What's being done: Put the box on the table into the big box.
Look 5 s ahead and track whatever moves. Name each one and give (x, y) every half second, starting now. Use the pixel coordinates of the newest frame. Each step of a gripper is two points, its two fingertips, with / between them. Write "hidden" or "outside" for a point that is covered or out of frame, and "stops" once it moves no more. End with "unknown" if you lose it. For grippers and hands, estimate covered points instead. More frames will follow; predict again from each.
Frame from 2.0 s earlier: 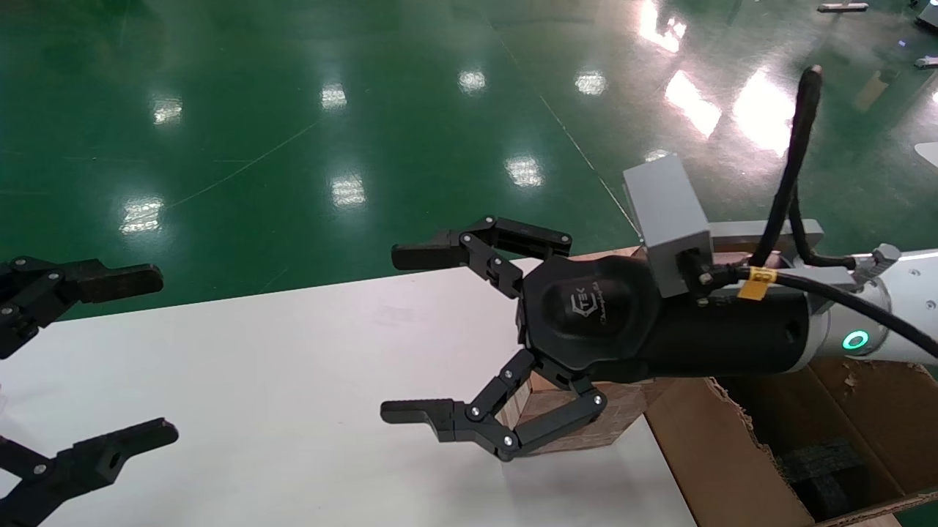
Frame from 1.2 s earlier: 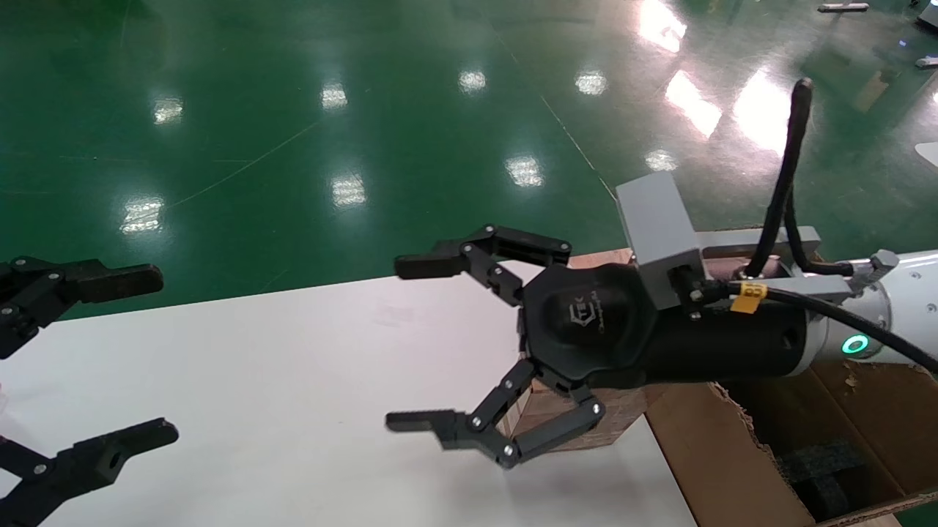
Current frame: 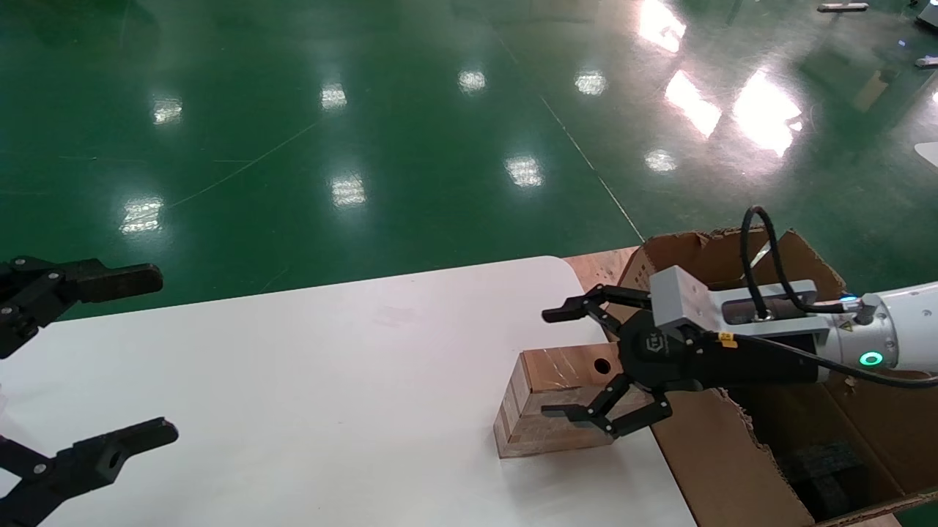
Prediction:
small taped cardboard box with round hole: (576, 398) (576, 398) (579, 400) (583, 403) (583, 403) (583, 403) (583, 403) (583, 403) (583, 403) (583, 403) (574, 346)
left gripper: (160, 277)/(176, 430) (160, 277)/(176, 430) (160, 277)/(176, 430) (160, 277)/(176, 430) (160, 277)/(176, 430) (160, 277)/(176, 430) (160, 277)/(176, 430) (160, 277)/(176, 430) (160, 277)/(176, 430) (170, 283)/(185, 417) (180, 303)/(190, 387)
right gripper: (544, 315)/(542, 410) (563, 294)/(555, 381) (570, 305)/(561, 386) (557, 306)/(550, 389) (554, 309)/(548, 394) (572, 320)/(566, 404) (576, 329)/(570, 414) (580, 341)/(577, 425) (589, 335)/(583, 419) (585, 340)/(579, 416) (588, 279)/(573, 344)

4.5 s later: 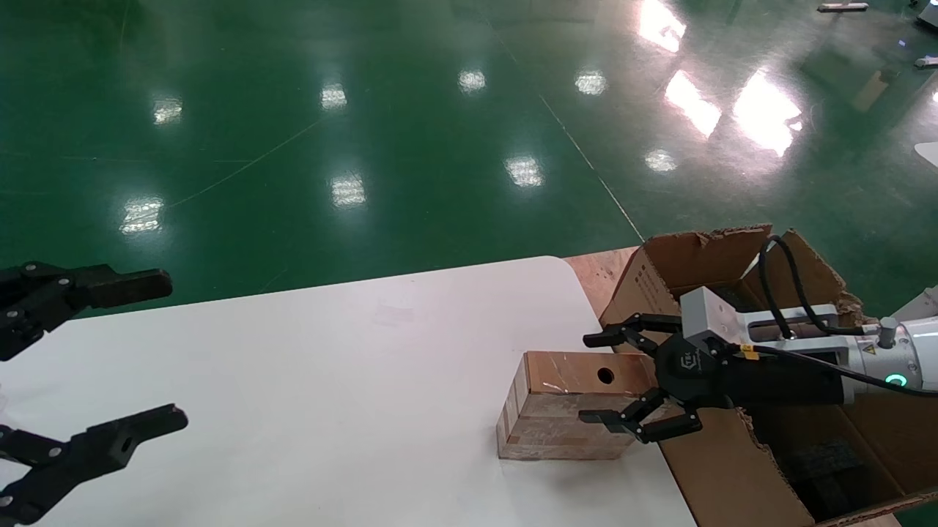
small taped cardboard box with round hole: (583, 403) (574, 346) (565, 289) (618, 282) (713, 307) (808, 333) (833, 348) (841, 361) (847, 375) (852, 386) (849, 388)
left gripper: (170, 283)/(185, 417) (180, 303)/(190, 387) (191, 323)/(196, 356) (195, 331)/(198, 344) stops
right gripper: (585, 340)/(579, 416) (588, 279)/(573, 344) (591, 219)/(568, 273) (647, 210)/(621, 255) (739, 237)/(713, 271) (830, 263)/(805, 288) (857, 278)/(832, 300) (868, 292)/(843, 312) (879, 308)/(853, 326) (886, 320)/(858, 338) (880, 324)/(852, 343)

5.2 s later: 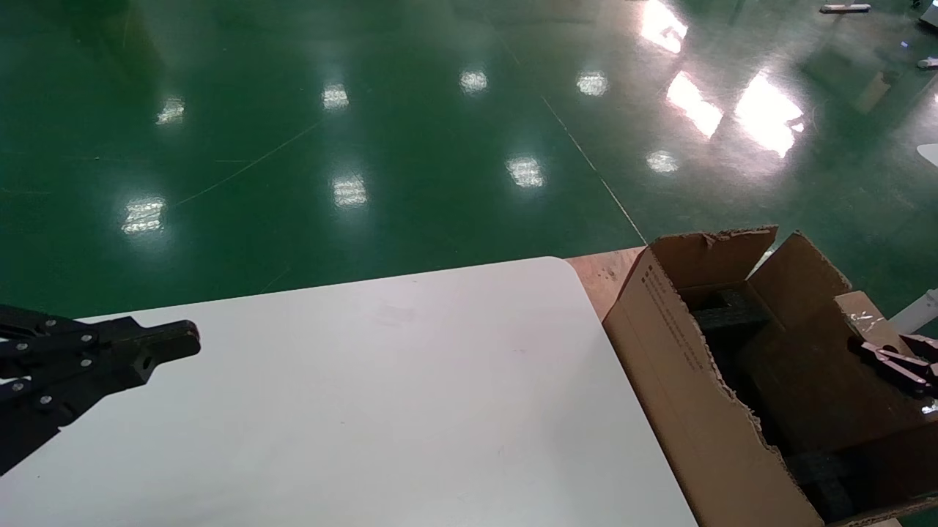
small taped cardboard box with round hole: (847, 388) (841, 390) (835, 391) (813, 392) (778, 398) (767, 408) stops
left gripper: (195, 331)/(198, 344) (195, 330)/(198, 346) (196, 329)/(199, 347) (195, 319)/(200, 358) (184, 297)/(196, 389) (171, 283)/(186, 414) (166, 279)/(181, 421) (161, 276)/(177, 428) (169, 281)/(184, 417) (178, 293)/(191, 397) (188, 307)/(196, 374)
right gripper: (876, 325)/(849, 344) (872, 333)/(844, 351) (869, 341)/(838, 359) (870, 351)/(832, 368) (863, 342)/(812, 361) (818, 288)/(763, 319) (750, 222)/(699, 266) (682, 155)/(636, 214) (573, 162)/(539, 238) (492, 192)/(468, 293) (438, 226)/(421, 357)

